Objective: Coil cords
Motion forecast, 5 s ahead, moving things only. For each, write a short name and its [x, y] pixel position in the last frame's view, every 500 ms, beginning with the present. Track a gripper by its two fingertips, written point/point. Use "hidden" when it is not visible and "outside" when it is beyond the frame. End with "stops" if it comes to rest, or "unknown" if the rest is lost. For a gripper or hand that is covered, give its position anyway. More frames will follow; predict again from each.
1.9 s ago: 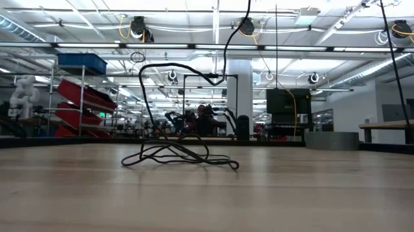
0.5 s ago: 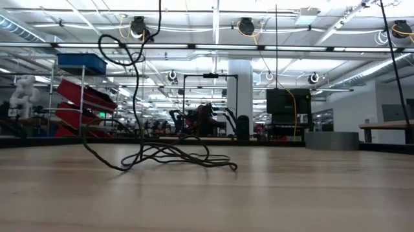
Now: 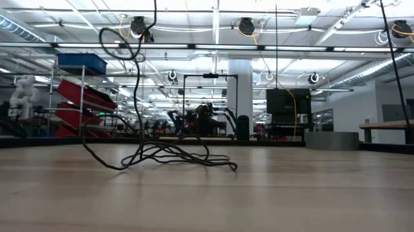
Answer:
black cord: [145, 124] [146, 122] [145, 122] [144, 124] [155, 125] [169, 126] [182, 119] [192, 117] [176, 126] [167, 132] [155, 149]

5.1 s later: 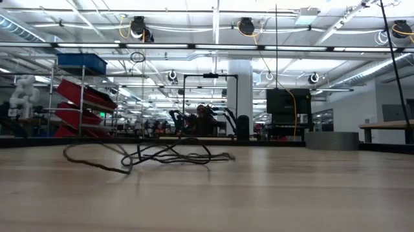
black cord: [153, 153] [149, 144] [146, 134] [144, 128] [146, 128] stops
robot's right gripper: outside outside [179, 14]/[183, 13] outside outside [354, 6]/[353, 7] outside outside outside outside outside

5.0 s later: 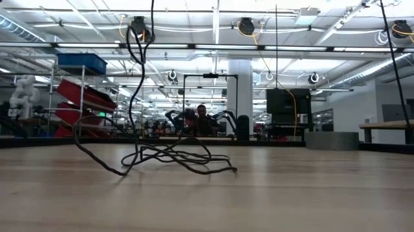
black cord: [148, 127] [148, 125] [146, 125] [143, 117] [139, 117] [151, 122] [160, 116] [179, 128] [169, 128] [160, 129] [155, 134]
robot's right gripper: outside outside outside outside outside outside outside outside [176, 4]/[176, 4] outside outside

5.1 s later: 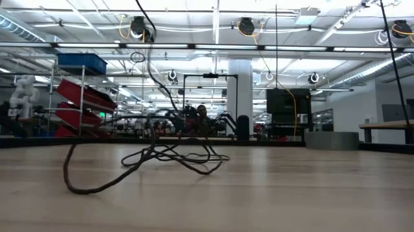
black cord: [154, 135] [146, 125] [147, 122] [149, 119] [179, 140] [224, 143] [243, 138] [254, 143] [208, 137] [177, 129] [180, 129]
robot's right gripper: outside outside outside outside outside outside [216, 35]/[216, 35] [223, 60]/[224, 59] [206, 38]/[208, 37] [203, 31]/[205, 30] [192, 20]/[195, 20]

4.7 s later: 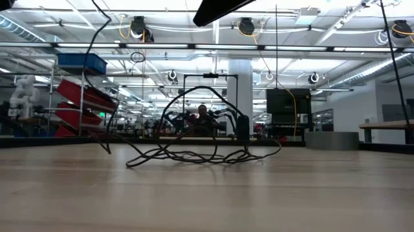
black cord: [177, 130] [182, 128] [186, 126] [186, 125] [187, 125] [188, 124] [189, 124] [188, 124] [189, 124] [191, 124] [185, 125]
robot's right gripper: [203, 31]/[205, 30] outside outside outside outside outside outside outside outside outside outside

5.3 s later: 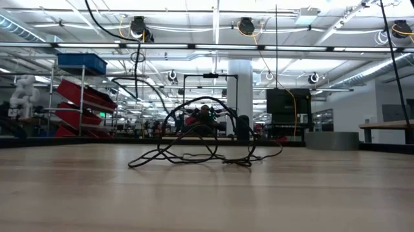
black cord: [182, 125] [185, 126] [194, 126] [204, 126] [212, 129] [214, 127] [186, 131] [187, 127] [198, 124] [210, 123] [238, 125]

